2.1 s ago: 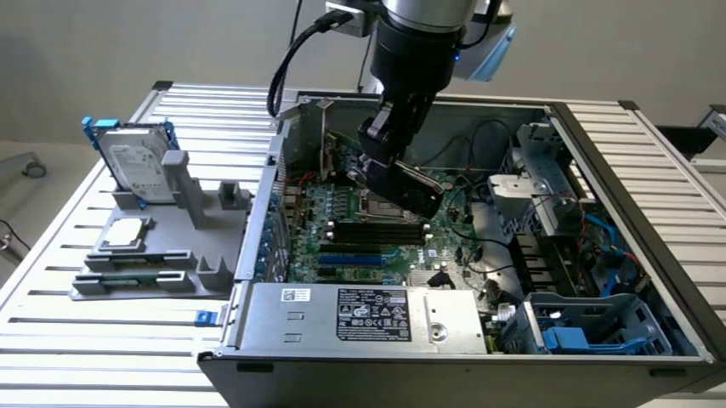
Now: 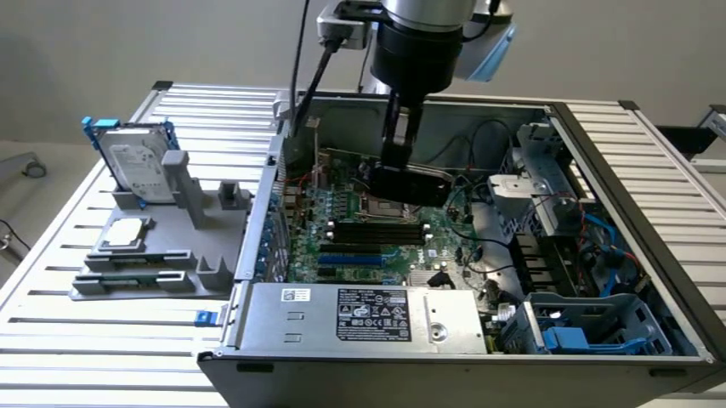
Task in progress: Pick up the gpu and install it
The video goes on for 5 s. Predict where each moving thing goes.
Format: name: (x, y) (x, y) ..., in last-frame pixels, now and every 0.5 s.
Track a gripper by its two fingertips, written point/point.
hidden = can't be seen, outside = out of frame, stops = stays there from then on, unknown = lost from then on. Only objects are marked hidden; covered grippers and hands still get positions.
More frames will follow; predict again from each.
graphics card: (385, 177) (383, 182) (381, 187) (379, 192) (376, 197) (372, 202) (368, 208) (364, 213) (357, 217) (352, 220) (351, 221)
gripper: (390, 169)/(388, 178) (390, 170)/(389, 179) (388, 175)/(388, 184) (385, 181)/(385, 191) (382, 188)/(383, 198) (380, 194)/(381, 205) (376, 199)/(377, 209) (369, 203)/(370, 213) (362, 206)/(363, 216) (356, 207)/(357, 217) (355, 210)/(356, 220)

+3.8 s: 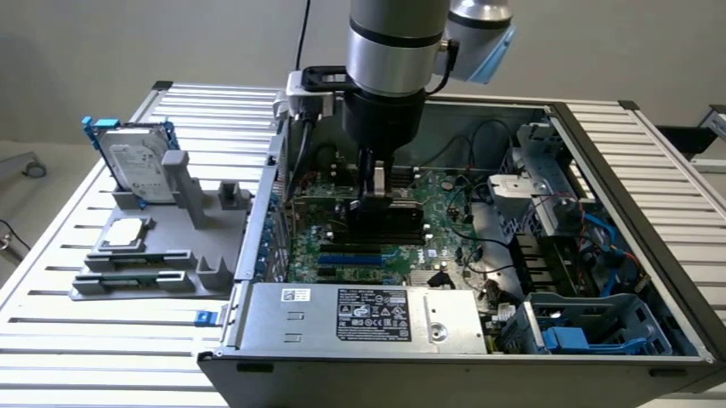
graphics card: (360, 215) (354, 219) (351, 221) (351, 222) (351, 223) (351, 224) (351, 224) (351, 225) (350, 227) stops
gripper: (365, 205)/(366, 215) (358, 207)/(359, 217) (355, 209)/(356, 219) (355, 211)/(356, 221) (355, 213)/(356, 223) (355, 214)/(357, 225) (356, 215)/(357, 225) (357, 216)/(357, 226) (356, 217)/(356, 227) (354, 219)/(355, 230) (354, 223)/(354, 233)

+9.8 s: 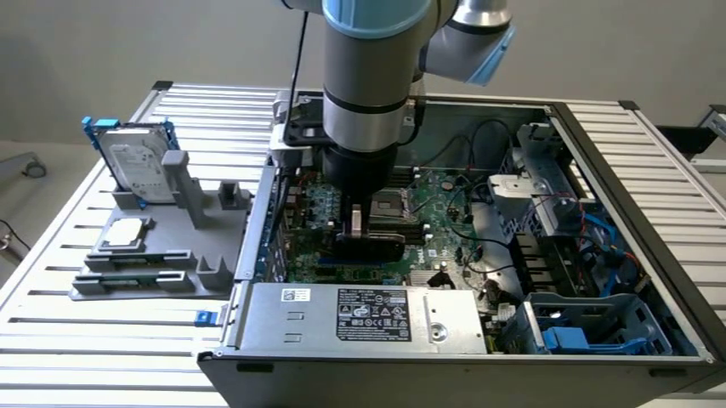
gripper: (351, 236)/(351, 247) (350, 237)/(351, 247) (350, 238)/(351, 248) (350, 238)/(351, 248) (350, 238)/(351, 248) (350, 233)/(351, 252) (350, 222)/(351, 252) (351, 209)/(352, 242) (352, 197)/(353, 230) stops

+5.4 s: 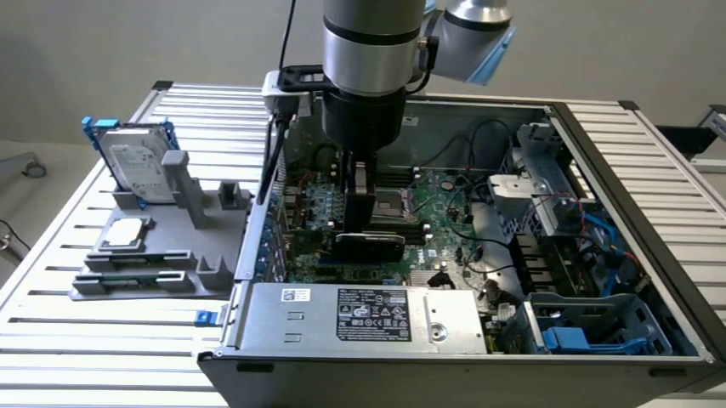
gripper: (352, 194)/(354, 228) (352, 194)/(354, 228) (352, 200)/(353, 224) (352, 210)/(353, 222) (352, 218)/(352, 220) (352, 223)/(352, 224) (351, 226)/(351, 226) stops

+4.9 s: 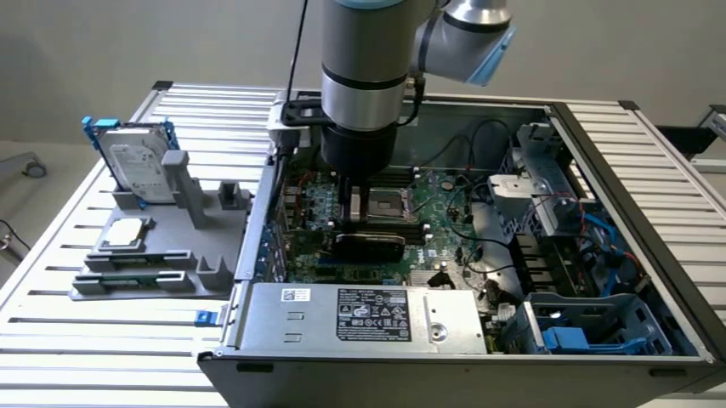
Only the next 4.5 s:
gripper: (350, 229)/(350, 229) (349, 229)/(349, 230) (350, 228)/(350, 228) (343, 224)/(343, 225) (333, 223)/(333, 223) (327, 220)/(327, 220) (322, 218)/(322, 218) (315, 217)/(315, 218) (310, 218)/(309, 218) (307, 218)/(307, 219)

